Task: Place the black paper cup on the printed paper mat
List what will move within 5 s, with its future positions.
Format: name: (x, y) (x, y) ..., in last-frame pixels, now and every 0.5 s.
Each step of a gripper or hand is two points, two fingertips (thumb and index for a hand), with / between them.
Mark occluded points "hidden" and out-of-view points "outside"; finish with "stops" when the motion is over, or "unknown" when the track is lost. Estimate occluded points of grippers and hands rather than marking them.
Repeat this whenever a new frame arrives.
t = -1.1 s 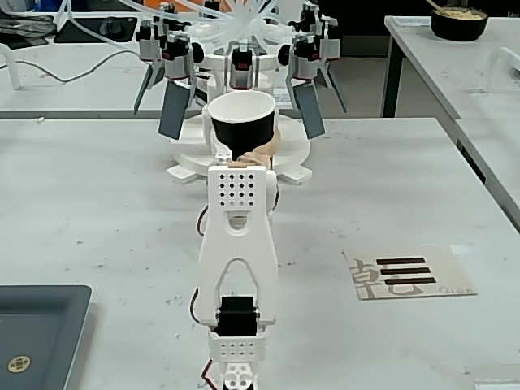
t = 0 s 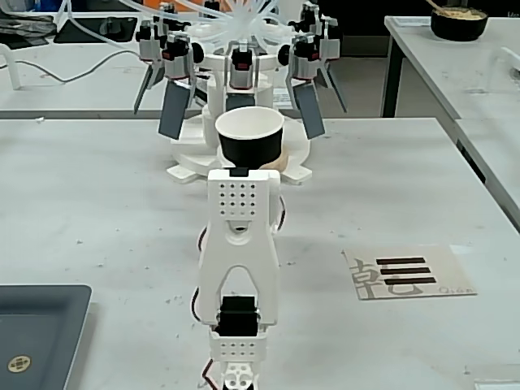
black paper cup: (250, 154) (251, 167) (258, 178) (291, 180) (339, 197) (386, 196) (404, 207) (411, 221) (412, 229) stops
human hand on the right: outside outside (493, 7)/(481, 23) (491, 3)/(478, 13) outside outside outside outside outside outside outside
gripper: (255, 147)/(254, 149) (254, 163)/(253, 165) (254, 173)/(254, 175) (287, 175)/(286, 178) (341, 193)/(340, 196) (386, 192)/(385, 194) (405, 201)/(404, 203) (413, 216)/(412, 218) (413, 222)/(413, 225) (421, 230)/(413, 249) (427, 228)/(411, 267)

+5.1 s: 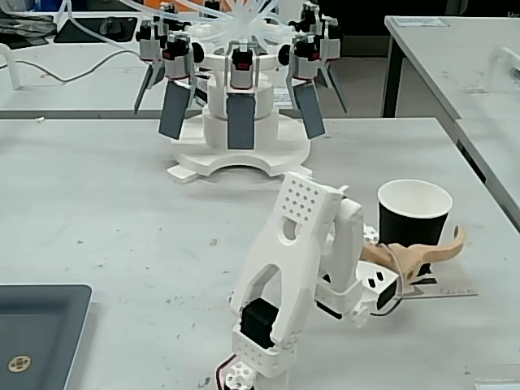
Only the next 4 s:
gripper: (425, 222)/(410, 262) (413, 207)/(401, 246) (373, 173)/(367, 201) (307, 153)/(302, 177) (257, 140)/(255, 165) (257, 134)/(255, 155) (253, 132)/(251, 145) (251, 137)/(251, 139) (251, 137)/(251, 140)

